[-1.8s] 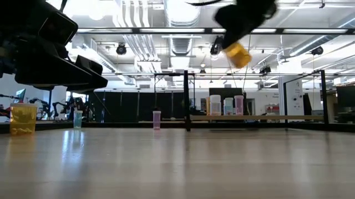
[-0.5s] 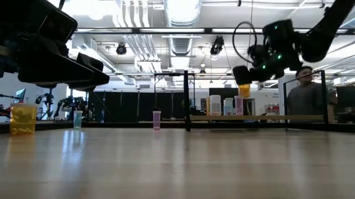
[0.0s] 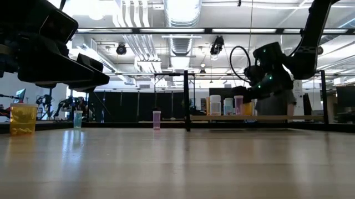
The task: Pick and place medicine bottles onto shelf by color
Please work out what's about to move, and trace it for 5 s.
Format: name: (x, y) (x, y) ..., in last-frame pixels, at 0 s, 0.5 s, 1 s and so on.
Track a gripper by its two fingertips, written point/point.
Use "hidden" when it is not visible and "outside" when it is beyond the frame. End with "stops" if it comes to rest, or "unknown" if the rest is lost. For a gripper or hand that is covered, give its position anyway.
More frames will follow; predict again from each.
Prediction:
pink medicine bottle: (157, 120) (157, 120) (157, 120) (157, 120) (157, 120) (157, 120) (157, 120) (155, 118) (153, 114) (150, 111) (138, 91)
robot's left gripper: (105, 80)/(92, 77) (105, 80)/(92, 77) (105, 80)/(92, 77) (119, 63)/(108, 58) (129, 72)/(128, 72) (109, 83)/(109, 83) (150, 107)/(151, 107) (157, 106)/(163, 106) (158, 116)/(164, 118) (159, 113)/(161, 114) (146, 86)/(146, 85)
robot's right gripper: (242, 98)/(250, 96) (242, 97)/(252, 95) (241, 97)/(252, 94) (239, 78)/(250, 76) (249, 55)/(249, 55) (248, 37)/(248, 37) (250, 35)/(250, 35) (250, 37)/(250, 37) (249, 35)/(249, 35) (250, 36)/(250, 36) (252, 32)/(252, 32)

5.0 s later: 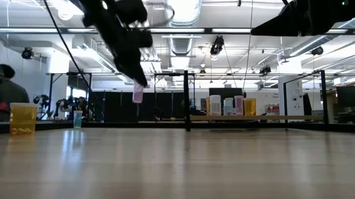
pink medicine bottle: (138, 91) (207, 77) (232, 111) (228, 115) (225, 119) stops
robot's left gripper: (146, 86)/(146, 85) (212, 68)/(213, 67) (236, 103)/(238, 103) (232, 108)/(235, 108) (231, 99)/(236, 98) (201, 40)/(201, 37) (140, 12)/(140, 12) (128, 24)/(128, 24) (128, 28)/(128, 28) stops
robot's right gripper: (252, 32)/(252, 32) (256, 21)/(256, 21) (256, 21)/(256, 21) (256, 21)/(256, 21) (256, 21)/(256, 21) (255, 34)/(254, 34) (236, 73)/(241, 75) (223, 101)/(231, 101) (217, 108)/(223, 108) (217, 101)/(219, 101) (227, 97)/(230, 97)

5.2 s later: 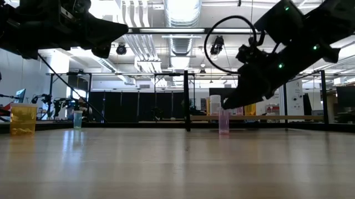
pink medicine bottle: (224, 121) (224, 121) (229, 106) (237, 104) (246, 105) (253, 106) stops
robot's left gripper: (128, 29)/(128, 29) (128, 30)/(128, 30) (128, 30)/(128, 30) (128, 30)/(128, 30) (128, 30)/(128, 30) (128, 30)/(128, 30) (128, 31)/(128, 31) (132, 41)/(132, 41) (90, 66)/(90, 66) (94, 94)/(95, 94) (86, 103)/(87, 104)
robot's right gripper: (224, 107)/(230, 107) (213, 120)/(220, 117) (218, 106)/(220, 105) (250, 79)/(253, 78) (251, 91)/(255, 91) (247, 102)/(250, 102) (242, 100)/(251, 99) (247, 77)/(253, 76) (246, 60)/(246, 60) (243, 47)/(243, 47) (240, 52)/(240, 52)

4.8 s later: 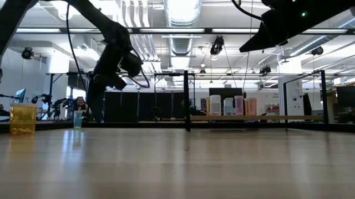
robot's left gripper: (87, 103)/(87, 104) (87, 102)/(87, 105) (93, 100)/(94, 103) (144, 100)/(149, 101) (128, 99)/(128, 99) (112, 91)/(113, 91) (90, 107)/(90, 107) (76, 110)/(80, 111) (73, 113)/(85, 115) (75, 118)/(85, 121) (71, 119)/(81, 121)
robot's right gripper: (240, 50)/(241, 50) (238, 48)/(238, 48) (237, 48)/(238, 48) (238, 50)/(238, 50) (228, 42)/(228, 42) (222, 45)/(222, 45) (217, 58)/(217, 58) (214, 57)/(214, 57) stops

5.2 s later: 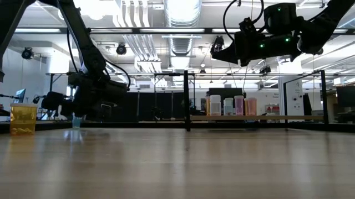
light blue medicine bottle: (77, 119) (77, 120) (87, 113) (130, 84) (190, 74) (237, 101) (236, 109) (231, 118) (229, 120) stops
robot's left gripper: (72, 119)/(80, 121) (74, 119)/(79, 120) (85, 113)/(89, 114) (125, 87)/(128, 88) (194, 60)/(196, 59) (237, 92)/(240, 92) (236, 110)/(239, 110) (232, 118)/(235, 119) (228, 121)/(234, 123) (211, 102)/(215, 102) (167, 71)/(167, 68)
robot's right gripper: (213, 56)/(213, 56) (213, 56)/(213, 56) (213, 56)/(213, 56) (212, 57)/(212, 57) (239, 29)/(239, 29) (256, 31)/(256, 31) (255, 38)/(255, 38) (251, 34)/(251, 34) (250, 39)/(250, 39) (248, 49)/(244, 55) (236, 82)/(232, 86)

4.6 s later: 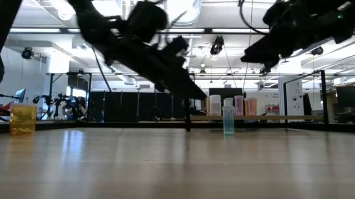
light blue medicine bottle: (229, 121) (229, 121) (229, 119) (229, 117) (230, 114) (255, 98) (261, 103) stops
robot's left gripper: (202, 98)/(206, 98) (161, 68)/(161, 64) (156, 68)/(155, 63) (156, 70)/(155, 65) (156, 69)/(154, 65) (155, 68)/(153, 63) (155, 65)/(152, 60) (154, 65)/(151, 59) (154, 66)/(151, 61) (154, 73)/(152, 70) (135, 75)/(135, 75)
robot's right gripper: (245, 53)/(241, 59) (234, 86)/(230, 90) (231, 106)/(227, 105) (228, 113)/(225, 112) (228, 106)/(226, 106) (256, 89)/(256, 88) (258, 97)/(260, 96) (257, 100)/(260, 99) (257, 73)/(260, 73) (280, 50)/(278, 51) (310, 45)/(306, 47)

